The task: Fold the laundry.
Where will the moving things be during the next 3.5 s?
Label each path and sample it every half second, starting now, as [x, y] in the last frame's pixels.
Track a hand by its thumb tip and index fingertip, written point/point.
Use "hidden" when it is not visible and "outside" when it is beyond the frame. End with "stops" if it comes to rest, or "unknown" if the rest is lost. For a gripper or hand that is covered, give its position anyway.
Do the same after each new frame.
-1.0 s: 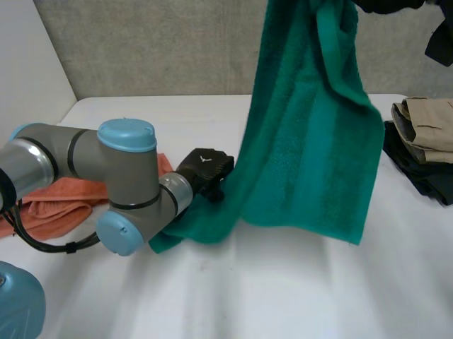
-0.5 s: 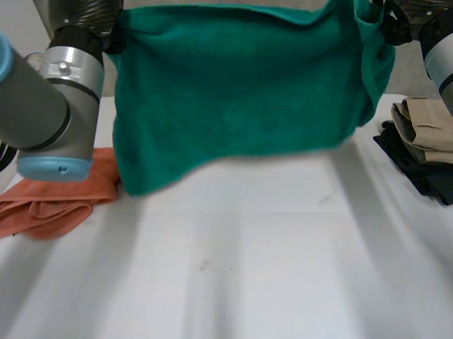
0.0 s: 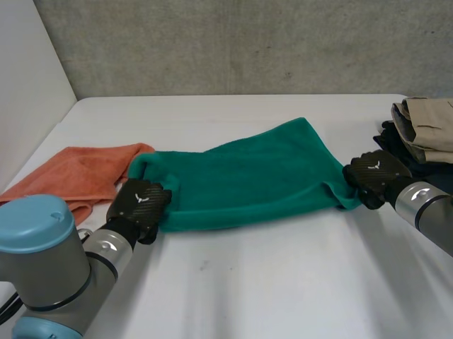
green towel: [249, 180] [251, 188] [250, 188] [251, 185] [255, 181] [254, 172] [242, 128] [234, 71]
left robot hand: [157, 227]/[168, 207] [132, 220]/[147, 177] [125, 236]/[149, 197] [143, 243]/[164, 213] [154, 235]/[167, 216] [141, 205]/[151, 188] [60, 105]/[65, 88] outside
right robot hand: [361, 200]/[348, 182] [376, 222]/[360, 169] [364, 230]/[347, 189] [369, 202]/[360, 181] [385, 180]/[378, 161] [398, 166]/[390, 149] [447, 112]/[437, 100] outside

